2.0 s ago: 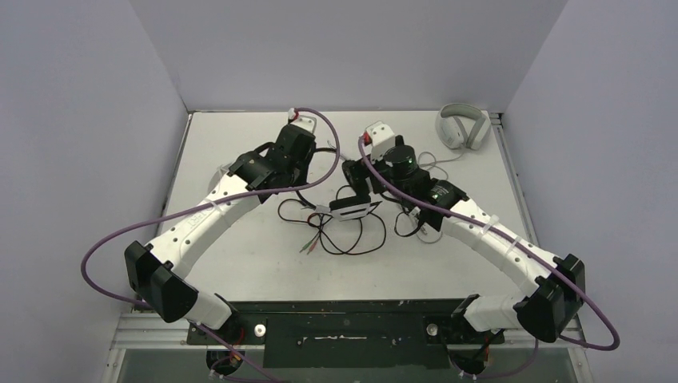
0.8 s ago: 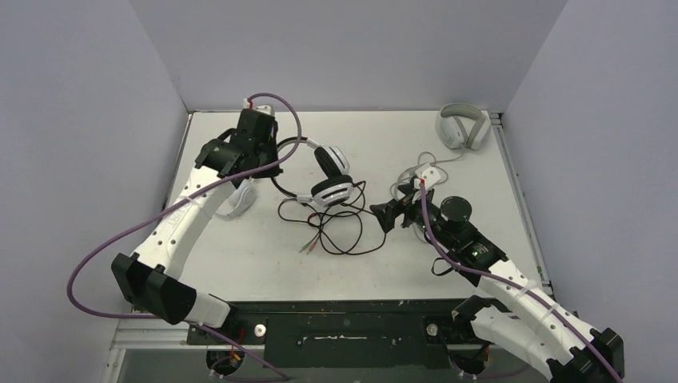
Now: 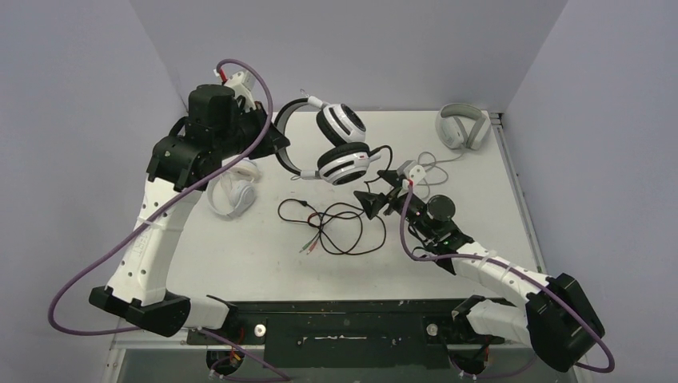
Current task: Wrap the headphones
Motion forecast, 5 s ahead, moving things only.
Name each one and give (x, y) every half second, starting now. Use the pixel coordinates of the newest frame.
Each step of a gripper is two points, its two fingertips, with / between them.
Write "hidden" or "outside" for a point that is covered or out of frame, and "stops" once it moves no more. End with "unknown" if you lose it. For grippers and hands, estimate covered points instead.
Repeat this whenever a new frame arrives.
black and white wired headphones: (329, 143) (325, 143) (321, 177) (341, 200) (349, 187) (347, 148) (340, 125) (323, 111) (310, 119) (297, 127) (303, 117)
robot's left gripper: (286, 142)/(288, 141) (282, 141)/(284, 140) (281, 168)/(283, 168) (308, 179)/(310, 180) (332, 165)/(333, 165) (339, 144)/(340, 144) (327, 130)/(328, 129) (292, 147)/(293, 145) (250, 151)/(251, 149) (255, 160)/(257, 158) (265, 143)/(266, 141)
robot's right gripper: (355, 190)/(377, 170) (375, 159)/(377, 158) (390, 129)/(394, 126) (363, 142)/(369, 137) (373, 142)/(381, 137) (350, 161)/(356, 152) (319, 198)/(323, 189) (304, 223)/(306, 218) (305, 227)/(306, 225) (309, 221)/(309, 219) (315, 251)/(316, 249)

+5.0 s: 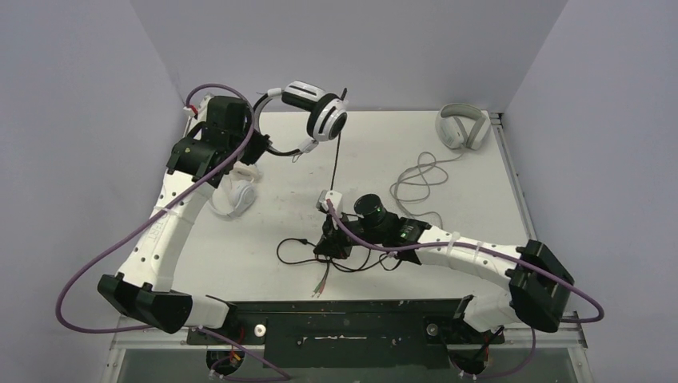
black and white wired headphones: (305, 115) (317, 125) (327, 134) (333, 140) (310, 143) (302, 172) (311, 191) (328, 199) (339, 199) (345, 185) (343, 141)
robot's left gripper: (267, 144)/(268, 142) (287, 158)/(288, 156) (300, 167)/(301, 166) (304, 169)/(305, 167) (268, 167)/(270, 165) (251, 170)/(253, 169) (265, 171)/(267, 171) (288, 177)/(290, 178) (300, 174)/(302, 175) (307, 164)/(310, 164) (308, 131)/(310, 131)
robot's right gripper: (313, 251)/(314, 249) (293, 248)/(293, 246) (300, 237)/(301, 235) (298, 258)/(298, 256) (295, 251)/(295, 249) (310, 219)/(311, 217) (335, 189)/(337, 186) (354, 172)/(358, 168) (367, 178)/(375, 173) (364, 186)/(373, 179) (353, 194)/(370, 177)

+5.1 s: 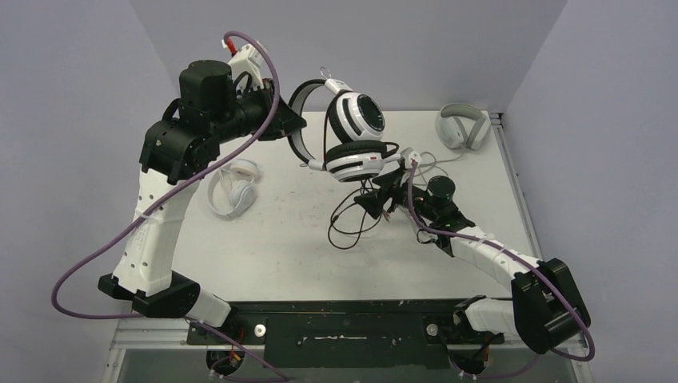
black and white wired headphones: (342, 128) (335, 113) (335, 110) (332, 110) (332, 106) (334, 104) (337, 107) (338, 109) (326, 103) (312, 96) (298, 90)
robot's left gripper: (303, 122)/(305, 121) (293, 111)/(295, 110) (293, 112)/(295, 111) (289, 111)/(291, 110) (290, 108)/(292, 108) (295, 104)/(297, 104) (299, 106)/(301, 106) (303, 108)/(304, 107) (297, 105)/(298, 105) (268, 89)/(270, 88) (262, 102)/(263, 101)
robot's right gripper: (355, 197)/(372, 179) (362, 199)/(381, 182) (342, 208)/(360, 191) (351, 194)/(371, 177) (360, 187)/(380, 170) (349, 183)/(367, 159) (338, 188)/(350, 161) (330, 187)/(335, 171) (351, 182)/(353, 179) (358, 186)/(360, 183) (363, 166)/(365, 164)

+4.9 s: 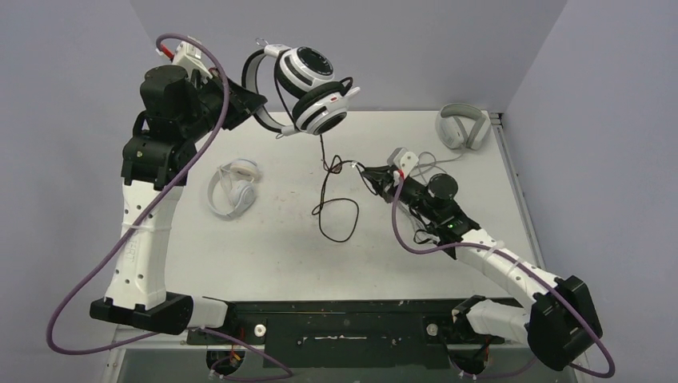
black and white wired headphones: (301, 90) (276, 92) (239, 95) (203, 99) (177, 97) (199, 70) (202, 46) (208, 32) (218, 19) (222, 14) (210, 1)
robot's left gripper: (262, 98)/(264, 97) (241, 110)/(242, 108) (208, 109)/(210, 107) (151, 142)/(152, 140) (156, 135)/(157, 133) (175, 99)/(176, 97) (186, 68)/(187, 66) (197, 41)/(197, 39) (208, 30)/(208, 28) (212, 22)/(212, 20) outside
robot's right gripper: (363, 171)/(364, 169) (410, 149)/(413, 148) (514, 174)/(516, 176) (606, 151)/(606, 154) (580, 131)/(591, 152) (421, 141)/(449, 143) (338, 182)/(355, 158) (303, 200)/(314, 173) (273, 196)/(282, 167) (254, 173)/(260, 157) (303, 207)/(304, 206)

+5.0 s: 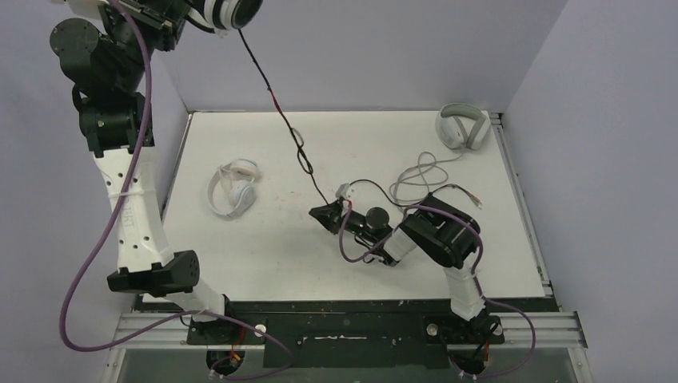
black and white wired headphones: (209, 0) (138, 3) (129, 5) (124, 8) (171, 12) (276, 39) (361, 89) (364, 97) (341, 93) (327, 140) (326, 174)
robot's left gripper: outside outside (107, 3)/(106, 1) (101, 11)/(100, 9) (137, 18)/(137, 15) (239, 52)/(240, 50) (325, 102)/(327, 100) (324, 101)/(326, 100) (298, 94)/(300, 93) (283, 135)/(285, 135) (280, 142)/(282, 143)
robot's right gripper: (309, 210)/(310, 208) (385, 185)/(387, 185) (450, 178)/(452, 178) (462, 185)/(464, 186) (437, 183)/(439, 183) (394, 190)/(416, 185) (362, 187)/(388, 166) (351, 159)/(362, 148) (323, 207)/(324, 203) (319, 195)/(320, 193) (351, 161)/(352, 159)

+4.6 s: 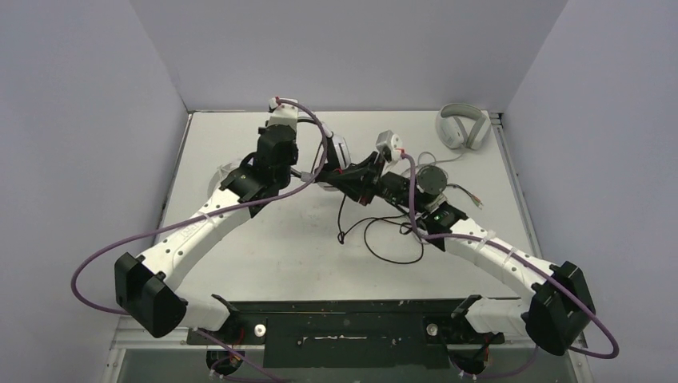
black and white wired headphones: (324, 159) (327, 179) (328, 193) (336, 183) (327, 150) (314, 147) (312, 172) (309, 197) stops
robot's left gripper: (277, 139)/(279, 139) (287, 146)/(289, 147) (297, 167)/(299, 169) (298, 168)/(300, 168) (312, 150)/(313, 150) (275, 155)/(276, 154) (283, 216)/(284, 215) (280, 223)/(281, 222) (273, 215)/(287, 199) (286, 185)/(302, 184) (342, 202)/(351, 207)
robot's right gripper: (327, 178)/(328, 176) (353, 164)/(354, 162) (354, 178)/(357, 174) (353, 202)/(358, 196) (339, 204)/(347, 189) (325, 246)/(326, 242) (337, 257)/(339, 254) (344, 265)/(347, 262) (348, 257)/(353, 252) (364, 205)/(379, 202) (367, 180)/(374, 180)

